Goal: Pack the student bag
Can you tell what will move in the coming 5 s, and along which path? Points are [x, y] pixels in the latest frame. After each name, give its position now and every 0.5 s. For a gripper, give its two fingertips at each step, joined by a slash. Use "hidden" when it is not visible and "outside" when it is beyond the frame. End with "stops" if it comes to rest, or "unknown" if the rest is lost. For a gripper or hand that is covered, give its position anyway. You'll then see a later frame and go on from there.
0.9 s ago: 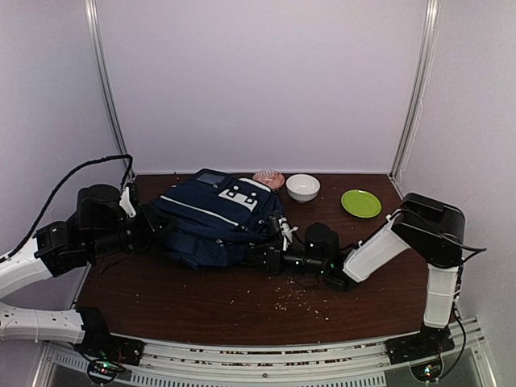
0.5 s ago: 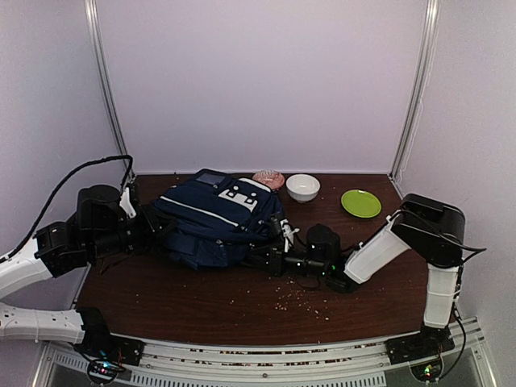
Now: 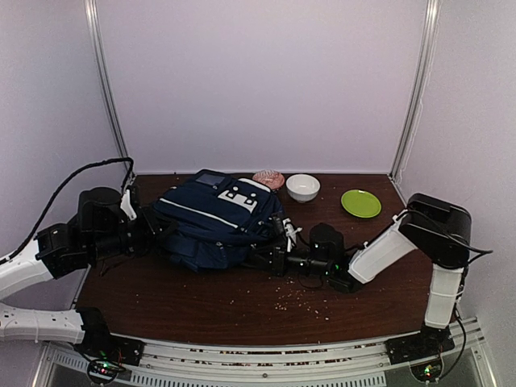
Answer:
navy blue backpack: [218, 219] [218, 224] [219, 226] [224, 231] [225, 231] [224, 235] [221, 242] [219, 243] [214, 242] [208, 241] [202, 239]
left gripper: [177, 225]/[173, 231] [178, 234]/[175, 240] [181, 237]/[178, 243] [185, 242]/[182, 247] [188, 240]/[184, 245] [191, 250]/[187, 255] [175, 254]/[172, 262] [158, 249]/[156, 259] [157, 244]/[155, 254] [153, 227]/[152, 239] [150, 212]/[148, 225]
right gripper: [247, 256]/[246, 262] [253, 260]/[253, 266] [251, 267]/[251, 272] [244, 278]/[244, 283] [227, 275]/[227, 281] [223, 289]/[224, 296] [241, 272]/[243, 280] [264, 238]/[266, 248] [271, 216]/[273, 227] [306, 191]/[306, 206] [336, 168]/[336, 188]

